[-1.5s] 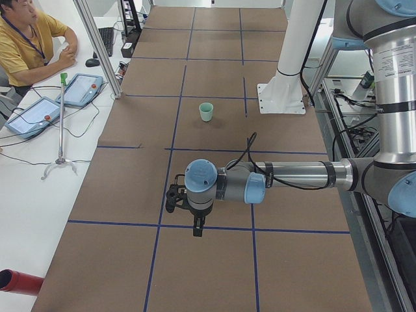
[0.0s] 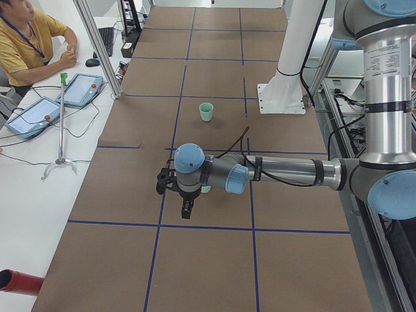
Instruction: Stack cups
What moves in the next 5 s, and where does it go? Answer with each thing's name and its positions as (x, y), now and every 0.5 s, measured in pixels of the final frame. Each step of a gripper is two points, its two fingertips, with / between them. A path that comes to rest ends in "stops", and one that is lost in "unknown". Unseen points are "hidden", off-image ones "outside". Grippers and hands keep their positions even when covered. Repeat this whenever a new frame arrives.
light green cup: (205, 183) (205, 183) (205, 183) (205, 182) (205, 182) (204, 168) (201, 133) (202, 104) (203, 100) stops
gripper: (185, 218)/(187, 212) (191, 208)/(193, 201) (197, 198)/(198, 192) (200, 195)/(200, 189) (202, 192)/(203, 187) (203, 176)/(203, 172) (202, 137)/(201, 134) (205, 108)/(204, 105) (206, 103)/(205, 100) stops

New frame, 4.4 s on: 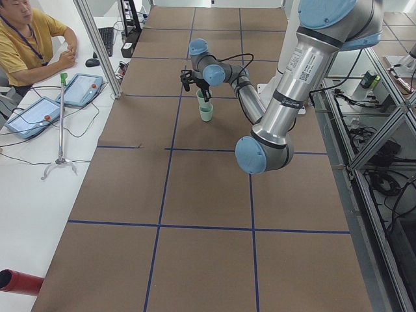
light green cup: (203, 99) (204, 101) (205, 102) (206, 107) stops
gripper: (207, 101)/(206, 99) (209, 103)/(207, 100) (210, 104)/(209, 102) (211, 107)/(210, 104) (207, 127)/(206, 122) (198, 168)/(198, 163) (189, 210)/(190, 204) (192, 220)/(193, 214) (196, 230)/(197, 223) (199, 238)/(200, 230) (200, 239)/(201, 232)

